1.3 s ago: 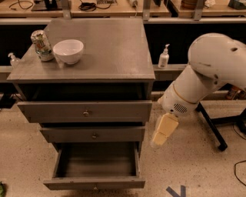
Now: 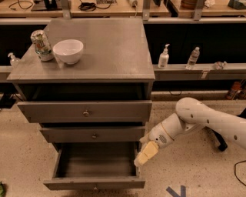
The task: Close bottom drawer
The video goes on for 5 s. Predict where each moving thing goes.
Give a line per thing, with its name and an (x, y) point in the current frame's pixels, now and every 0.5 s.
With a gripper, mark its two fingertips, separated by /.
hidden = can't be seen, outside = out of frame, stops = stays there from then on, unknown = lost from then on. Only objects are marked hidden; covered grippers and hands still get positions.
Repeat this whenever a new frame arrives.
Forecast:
robot gripper with yellow fingers: (138, 165)/(136, 162) (136, 165)/(134, 162) (131, 167)/(130, 164) (126, 170)/(126, 167) (123, 174)/(124, 171) (119, 179)/(120, 176) (116, 185)/(117, 182) (114, 187)/(115, 185) (111, 189)/(111, 186) (107, 190)/(107, 187) (105, 191)/(106, 188)

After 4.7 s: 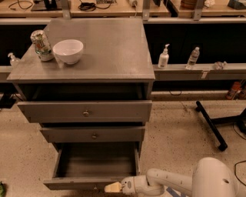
grey drawer with metal knob: (96, 167) (96, 167) (96, 167) (96, 167) (96, 167) (96, 167) (97, 165) (97, 163) (97, 162) (97, 160) (97, 159)
robot gripper with yellow fingers: (106, 190)/(106, 187) (105, 191)/(106, 189) (105, 192)/(106, 190) (103, 191)/(104, 188) (101, 189)/(102, 187) (101, 189)/(101, 187) (101, 187)/(101, 185) (101, 184)/(101, 182) (100, 181)/(101, 179) (100, 178)/(101, 176) (100, 177)/(101, 174)

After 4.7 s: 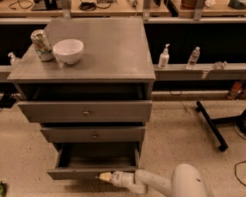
grey drawer with metal knob: (97, 160) (97, 158) (98, 157) (98, 156) (98, 155) (98, 153) (98, 152) (98, 151) (98, 150) stops
robot gripper with yellow fingers: (100, 177)/(101, 175) (101, 175)/(102, 173) (101, 172)/(102, 169) (101, 169)/(102, 167) (101, 168)/(103, 165) (102, 165)/(103, 163) (102, 163)/(103, 161) (103, 162)/(104, 159) (102, 160)/(104, 158) (102, 159)/(103, 157) (102, 158)/(103, 155)

